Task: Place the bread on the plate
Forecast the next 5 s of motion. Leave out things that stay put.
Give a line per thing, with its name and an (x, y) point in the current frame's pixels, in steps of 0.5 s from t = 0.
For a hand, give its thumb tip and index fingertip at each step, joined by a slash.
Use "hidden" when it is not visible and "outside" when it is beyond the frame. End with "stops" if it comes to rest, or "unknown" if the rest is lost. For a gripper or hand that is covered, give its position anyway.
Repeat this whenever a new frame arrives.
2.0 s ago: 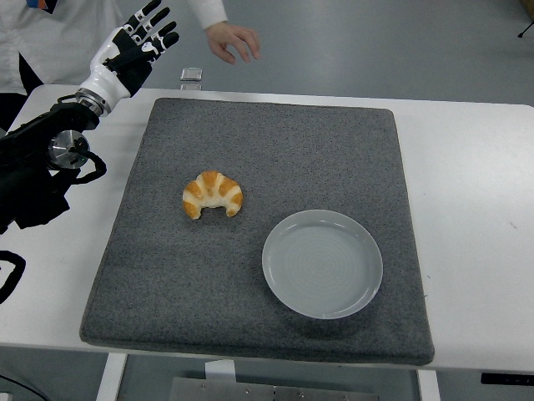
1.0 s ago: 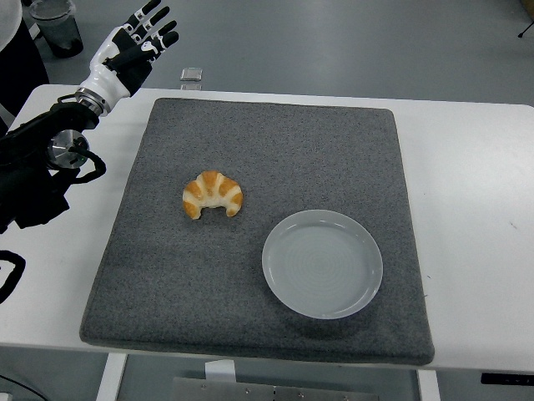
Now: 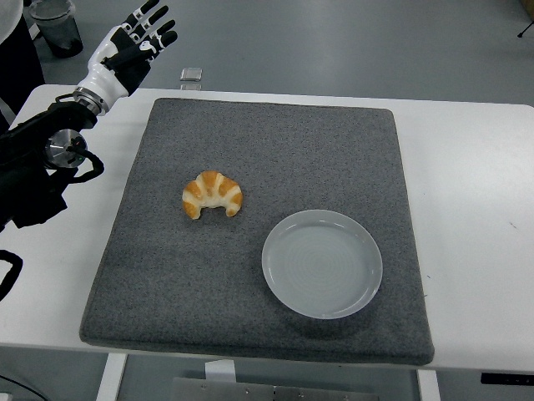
black and white robot hand: (175, 35)/(157, 0) (172, 14)/(153, 0) (197, 14)/(185, 0) (215, 52)/(218, 0) (226, 112)/(257, 41) (214, 177)/(252, 114) (208, 199)/(241, 140) (219, 211)/(248, 154) (223, 217)/(251, 165) (223, 213)/(248, 171) (227, 204)/(247, 182)

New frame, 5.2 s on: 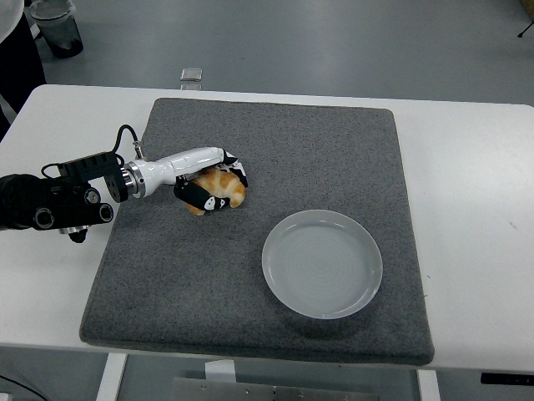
croissant bread: (215, 189) (198, 146) (191, 64) (228, 17) (318, 61) (372, 155) (353, 222) (333, 251) (326, 263) (328, 263) (329, 259)
black and white robot hand: (228, 201)/(246, 185) (212, 158)/(229, 141) (207, 78)/(227, 58) (246, 33)/(271, 13) (335, 82)/(365, 65) (385, 178)/(419, 168) (362, 240)/(392, 235) (341, 267)/(367, 262) (335, 278)/(360, 272) (337, 278)/(364, 271) (333, 276)/(375, 254)

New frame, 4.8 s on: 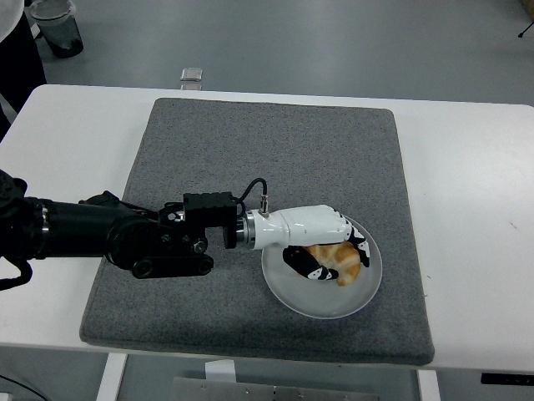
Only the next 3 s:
croissant bread: (329, 260) (330, 257) (325, 252) stops
black and white robot hand: (337, 275)/(367, 266) (329, 277)/(385, 238) (339, 227)/(391, 162) (338, 118)/(361, 33) (237, 13)/(231, 0) (168, 3)/(149, 0) (162, 13)/(145, 0)

